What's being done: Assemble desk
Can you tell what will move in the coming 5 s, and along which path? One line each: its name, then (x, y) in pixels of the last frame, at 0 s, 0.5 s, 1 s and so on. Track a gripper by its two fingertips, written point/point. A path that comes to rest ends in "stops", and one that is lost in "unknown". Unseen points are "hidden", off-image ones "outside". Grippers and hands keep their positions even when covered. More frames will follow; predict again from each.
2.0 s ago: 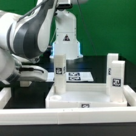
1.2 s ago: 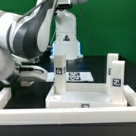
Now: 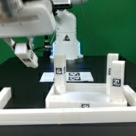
white desk leg: (26, 55) (35, 57) (44, 59) (52, 62) (54, 70) (54, 74) (55, 76) (56, 78) (58, 78) stops
gripper: (18, 52)/(28, 51) (13, 49)/(24, 49) (37, 46)/(47, 46) (39, 46)/(50, 46) (49, 52)/(60, 52) (48, 58)/(59, 58) (51, 61)/(62, 62) (51, 62)/(62, 63) (46, 62)/(68, 63) (45, 62)/(69, 64) (45, 57)/(70, 57)

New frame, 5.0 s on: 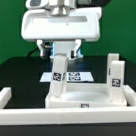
white desk leg: (59, 78) (58, 78) (54, 79) (53, 79) (53, 79) (54, 81) (54, 83) stops
gripper: (45, 57)/(70, 57) (43, 59)/(67, 59) (41, 64)/(64, 64) (46, 66)/(58, 66) (49, 66)/(56, 67) (52, 67)/(53, 70) (55, 70)/(53, 71) (59, 69)/(69, 73) (54, 70)/(73, 72) (45, 72)/(70, 71) (41, 71)/(66, 70)

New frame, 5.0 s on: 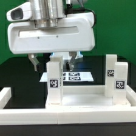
white desk leg: (54, 83) (56, 84) (59, 84) (62, 84) (63, 84) stops
white desk top with attached legs: (87, 95) (87, 95) (90, 95) (94, 95) stops
gripper: (41, 71)/(66, 70) (46, 71)/(67, 71) (52, 70)/(61, 71) (61, 70)/(60, 72) (62, 70)/(64, 73) (58, 72)/(75, 73) (50, 74)/(74, 74) (56, 74)/(65, 75) (63, 72)/(63, 75) (65, 72)/(61, 77) (60, 73)/(72, 77)

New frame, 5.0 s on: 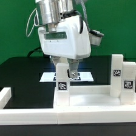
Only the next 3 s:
gripper: (60, 73)/(72, 77) (52, 74)/(78, 74) (59, 74)/(69, 74) (63, 71)/(67, 74) (66, 72)/(63, 75) (65, 72)/(61, 75) (72, 45)/(66, 46)

